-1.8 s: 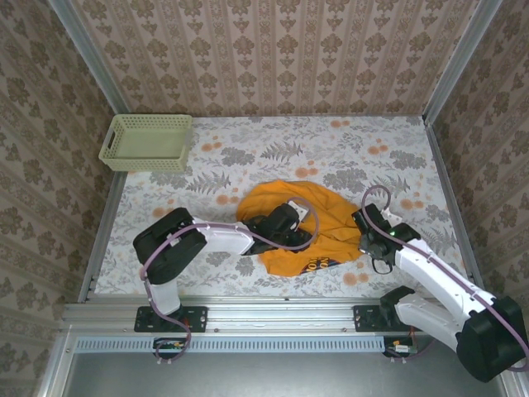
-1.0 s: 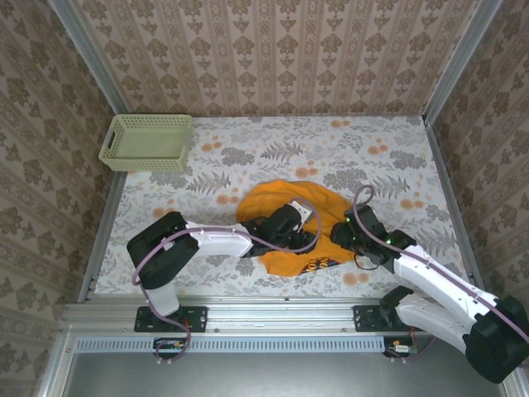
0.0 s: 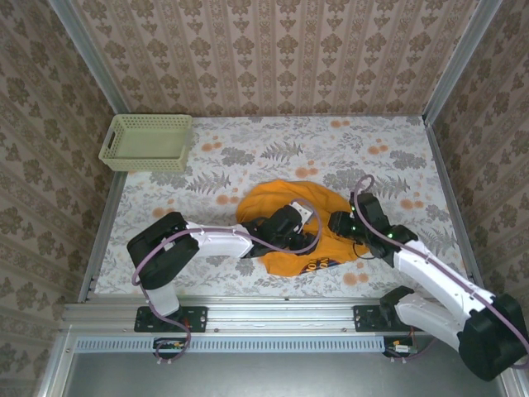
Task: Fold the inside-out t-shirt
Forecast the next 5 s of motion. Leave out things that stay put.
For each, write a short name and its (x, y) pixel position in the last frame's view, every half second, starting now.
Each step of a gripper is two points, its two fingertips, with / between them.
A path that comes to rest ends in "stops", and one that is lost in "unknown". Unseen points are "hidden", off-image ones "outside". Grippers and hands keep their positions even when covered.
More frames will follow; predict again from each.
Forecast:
orange t-shirt: (299, 226) (299, 226) (300, 226) (300, 226) (302, 226) (303, 226) (302, 226) (294, 221) (266, 203) (270, 206) (273, 208)
left gripper: (317, 238)/(313, 246) (316, 239)/(314, 245) (316, 239)/(314, 245) (316, 240)/(314, 244) (312, 241)/(311, 245) (304, 235)/(301, 242) (261, 214)/(258, 227) (242, 206)/(241, 211) (222, 171)/(222, 177) (226, 189)/(227, 196) (231, 206)/(232, 216)
right gripper: (331, 216)/(330, 230) (333, 220)/(332, 231) (335, 224)/(335, 232) (337, 227)/(337, 232) (348, 223)/(348, 228) (358, 221)/(357, 226) (362, 221)/(362, 226) (355, 212)/(355, 217) (340, 192)/(340, 197) (318, 208)/(318, 216) (296, 224)/(296, 236)

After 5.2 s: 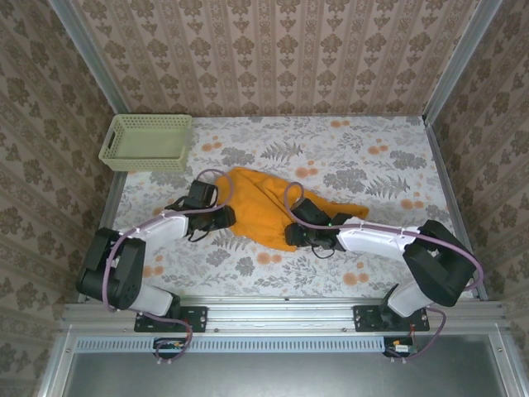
orange t-shirt: (274, 209) (278, 207) (277, 215) (279, 217) (283, 217) (282, 218) (282, 220) (281, 221) stops
left gripper: (232, 213)/(234, 223) (235, 201)/(234, 206) (247, 204)/(246, 209) (263, 208)/(259, 218) (278, 211)/(271, 227) (268, 211)/(264, 222) (265, 217)/(263, 224) (263, 211)/(261, 220) (263, 202)/(262, 208) (263, 205)/(262, 210) (263, 208)/(262, 213)
right gripper: (287, 230)/(288, 243) (315, 218)/(315, 223) (320, 212)/(321, 217) (317, 205)/(318, 210) (313, 196)/(314, 201) (325, 202)/(325, 207) (327, 199)/(328, 206) (306, 198)/(309, 210) (282, 210)/(287, 223) (284, 207)/(288, 217) (286, 204)/(288, 211)

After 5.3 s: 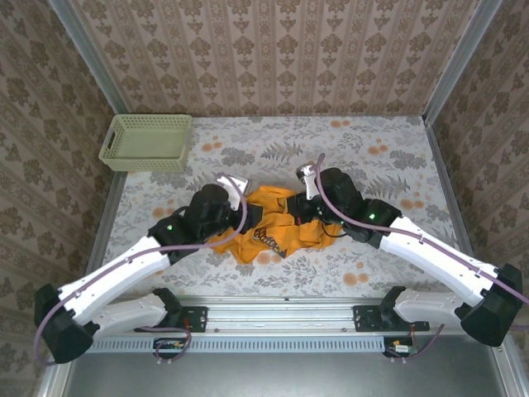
left gripper: (263, 210)/(262, 214) (266, 212)/(265, 217) (268, 215)/(267, 219) (271, 216)/(270, 220) (272, 213)/(271, 217) (269, 213)/(269, 217) (266, 211)/(266, 216) (263, 206)/(263, 210) (273, 216)/(270, 223) (274, 216)/(269, 226) (273, 213)/(271, 217)
right gripper: (288, 203)/(288, 208) (294, 203)/(294, 209) (299, 204)/(300, 210) (301, 207)/(301, 214) (283, 219)/(286, 232) (283, 215)/(287, 227) (284, 214)/(289, 225) (291, 218)/(294, 229) (288, 216)/(289, 222) (292, 210)/(293, 216) (294, 207)/(295, 217)

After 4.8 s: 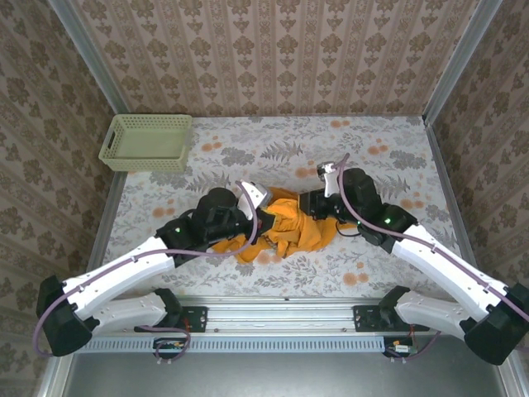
left gripper: (275, 217)/(273, 222) (270, 206)/(269, 211) (271, 209)/(270, 213) (265, 203)/(264, 207) (265, 204)/(263, 209) (267, 208)/(265, 214) (270, 212)/(267, 219) (274, 210)/(269, 220) (279, 207)/(274, 220) (280, 207)/(276, 215) (278, 206)/(275, 212)
right gripper: (299, 198)/(300, 205) (287, 222)/(288, 234) (279, 217)/(279, 229) (289, 211)/(288, 218) (295, 210)/(294, 215) (298, 210)/(297, 215) (302, 209)/(301, 214) (304, 211)/(303, 216) (306, 214)/(305, 219) (307, 216)/(307, 222) (307, 218)/(309, 228)

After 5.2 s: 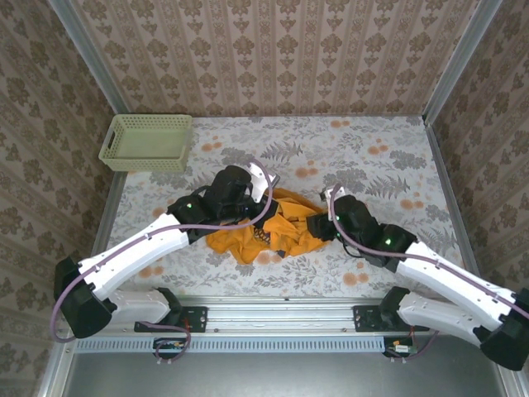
left gripper: (278, 205)/(275, 210) (278, 204)/(276, 208) (280, 207)/(279, 211) (281, 214)/(277, 223) (288, 228)/(282, 239) (293, 224)/(289, 234) (288, 224)/(285, 232) (286, 224)/(284, 232) (292, 222)/(290, 231) (298, 222)/(296, 228) (291, 219)/(290, 224)
right gripper: (307, 219)/(309, 230) (283, 226)/(289, 240) (289, 214)/(293, 227) (293, 209)/(294, 216) (292, 206)/(293, 211) (291, 205)/(292, 210) (296, 204)/(296, 209) (295, 203)/(294, 208) (293, 205)/(293, 211) (301, 201)/(299, 209) (307, 195)/(306, 206)

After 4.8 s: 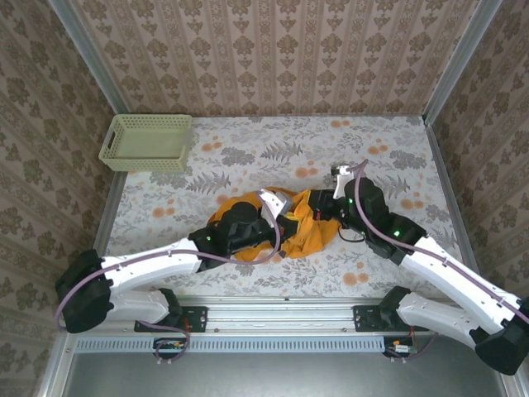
orange t-shirt: (282, 222) (282, 221) (280, 219) (278, 217) (278, 218) (278, 221) (278, 222) (277, 221) (275, 221) stops
left gripper: (298, 223)/(297, 228) (280, 213)/(279, 218) (268, 207)/(266, 212) (255, 202)/(253, 206) (255, 202)/(253, 209) (262, 208)/(262, 216) (263, 207)/(263, 215) (254, 197)/(253, 203) (239, 196)/(238, 200) (219, 199)/(219, 204) (200, 202)/(200, 207)
right gripper: (310, 193)/(308, 203) (303, 199)/(303, 209) (309, 200)/(310, 208) (316, 201)/(317, 207) (313, 203)/(314, 209) (302, 206)/(304, 212) (298, 206)/(300, 211) (305, 201)/(306, 206) (301, 204)/(303, 211) (291, 213)/(294, 223) (281, 221)/(285, 235)

